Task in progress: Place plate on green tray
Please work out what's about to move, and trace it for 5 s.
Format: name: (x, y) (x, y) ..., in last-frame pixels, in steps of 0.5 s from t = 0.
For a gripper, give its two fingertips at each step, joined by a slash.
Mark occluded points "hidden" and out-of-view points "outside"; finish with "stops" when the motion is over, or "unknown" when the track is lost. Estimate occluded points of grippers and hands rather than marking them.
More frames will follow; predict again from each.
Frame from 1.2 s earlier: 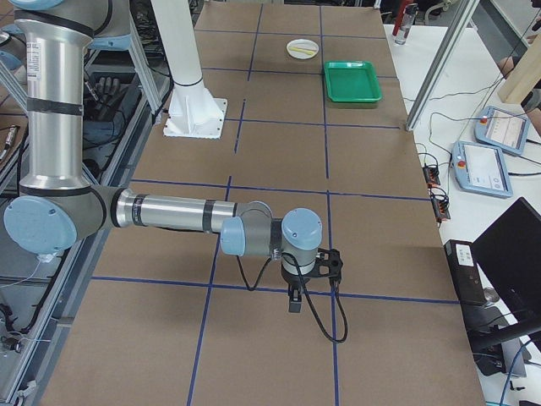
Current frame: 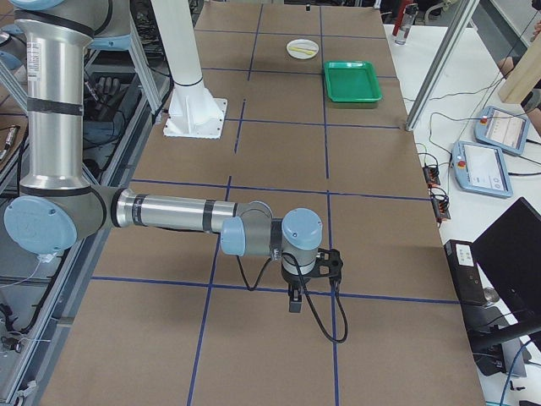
white plate with yellow utensils: (303, 49) (303, 49) (303, 49) (303, 49) (302, 49) (301, 49) (299, 48) (301, 40) (314, 37) (337, 50) (345, 62)
right gripper: (308, 11)/(308, 8) (305, 30)/(305, 27) (303, 40)/(303, 36) (303, 43)/(303, 40) (303, 44)/(303, 42) (302, 43)/(302, 40) (300, 41)/(300, 39) (301, 34)/(301, 32) (313, 31)/(312, 30) (332, 42)/(331, 40) (338, 53)/(337, 51)

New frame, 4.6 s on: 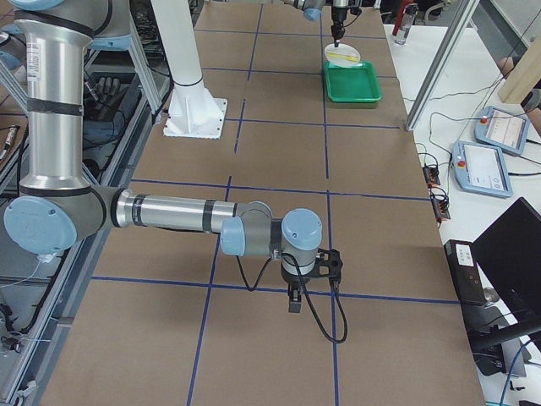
white plate with yellow utensils: (342, 55) (347, 65) (351, 75) (353, 81) stops
right gripper: (336, 47)/(336, 45) (339, 56)/(338, 54) (342, 65)/(340, 62) (342, 65)/(340, 62) (340, 51)/(337, 48) (338, 37)/(335, 33) (337, 30)/(333, 26) outside outside outside outside

